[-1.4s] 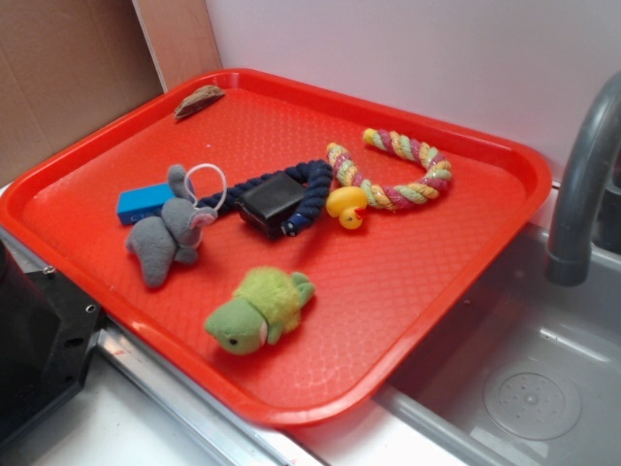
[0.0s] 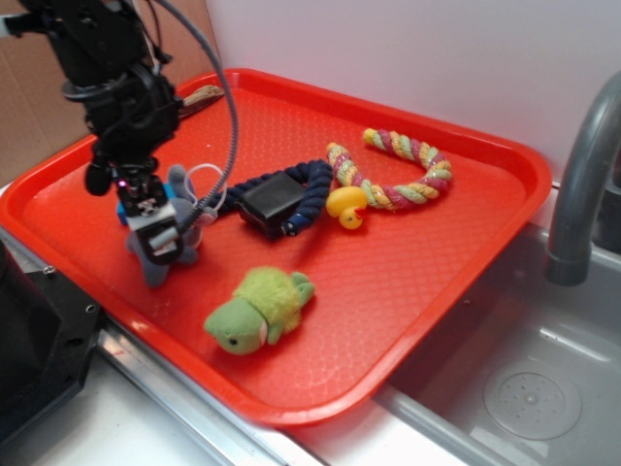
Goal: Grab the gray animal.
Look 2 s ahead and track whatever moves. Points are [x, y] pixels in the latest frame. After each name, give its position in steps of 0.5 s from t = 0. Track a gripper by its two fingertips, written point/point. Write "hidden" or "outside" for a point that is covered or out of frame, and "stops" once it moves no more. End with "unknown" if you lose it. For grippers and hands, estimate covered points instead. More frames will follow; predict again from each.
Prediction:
gray plush elephant: [167, 233] [163, 237] [118, 182] [90, 80] [115, 6]
robot's right gripper: [153, 208]/[175, 247] [188, 231]/[206, 274] [140, 201]/[156, 231] [56, 39]/[84, 55] outside/[168, 10]

